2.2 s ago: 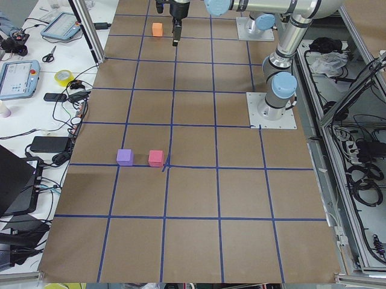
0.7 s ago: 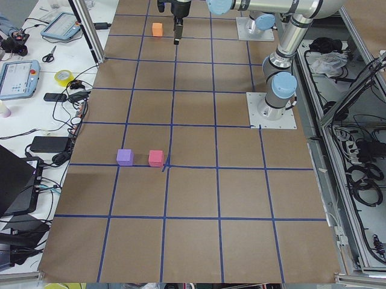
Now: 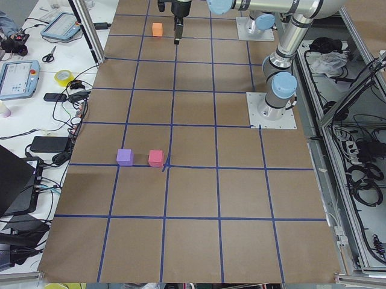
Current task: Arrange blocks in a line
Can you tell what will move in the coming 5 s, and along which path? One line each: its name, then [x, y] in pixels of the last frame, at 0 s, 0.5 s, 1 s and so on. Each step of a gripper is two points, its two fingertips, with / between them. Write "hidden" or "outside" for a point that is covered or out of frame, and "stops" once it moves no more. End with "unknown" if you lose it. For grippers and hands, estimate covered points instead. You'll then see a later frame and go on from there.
orange block: [157, 30] [157, 30] [157, 30] [157, 30] [157, 30] [157, 30] [157, 30] [157, 30] [156, 31] [153, 34] [150, 37]
robot's left gripper: [176, 45]/[175, 33] [176, 45]/[175, 33] [177, 46]/[176, 34] [176, 48]/[175, 36] [178, 44]/[177, 32] [181, 43]/[180, 30] [183, 41]/[182, 28] [183, 48]/[181, 35] [178, 47]/[176, 34] stops
robot's right gripper: outside outside outside [159, 9]/[160, 1] [149, 25]/[150, 17] [149, 29]/[151, 21] [154, 33]/[155, 25] [157, 34]/[158, 27] [157, 34]/[158, 28] [153, 30]/[154, 25] [149, 37]/[150, 32]

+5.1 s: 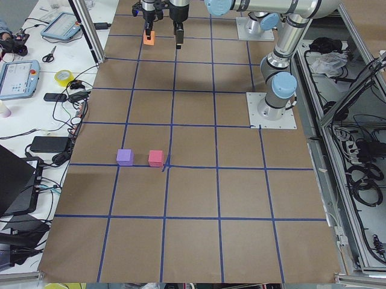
orange block: [149, 38] [151, 51] [152, 61] [152, 61] [152, 62] stops
robot's left gripper: [178, 49]/[176, 36] [178, 48]/[176, 35] [179, 48]/[177, 35] [178, 52]/[177, 39] [164, 60]/[164, 47] [155, 71]/[155, 59] [152, 67]/[151, 56] [150, 64]/[148, 53] [151, 66]/[150, 55] [153, 69]/[153, 59] [153, 68]/[153, 61]
robot's right gripper: [149, 40]/[150, 36] [150, 58]/[151, 53] [152, 63]/[153, 58] [152, 61]/[153, 52] [152, 41]/[154, 33] [161, 11]/[162, 4] outside outside outside stops

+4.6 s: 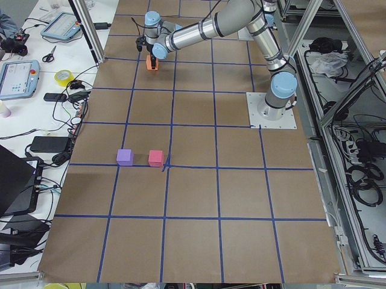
orange block: [152, 63] [148, 63] [145, 64] [144, 87] [143, 117] [143, 139] [142, 152] [140, 153] stops
robot's left gripper: [154, 69]/[153, 60] [153, 67]/[152, 61] [147, 67]/[147, 61] [145, 88]/[145, 82] [145, 121]/[145, 114] [146, 149]/[147, 140] [143, 158]/[145, 149] [140, 158]/[141, 149] stops

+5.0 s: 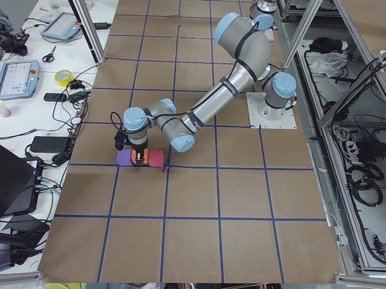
robot's left gripper: [141, 161]/[142, 152] [142, 162]/[143, 153] [143, 163]/[143, 154] [142, 163]/[143, 155] [143, 163]/[143, 154] [142, 164]/[143, 155] [142, 164]/[143, 155] [142, 164]/[143, 155] [140, 166]/[142, 151] [138, 153]/[141, 137] [155, 120]/[157, 103]

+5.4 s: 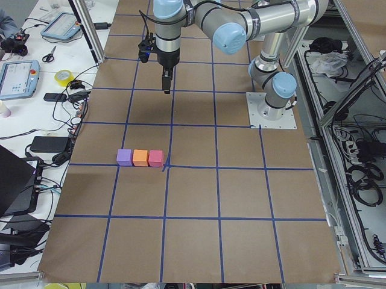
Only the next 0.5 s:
robot's left gripper: [167, 94]/[169, 78] [168, 70]/[169, 55]

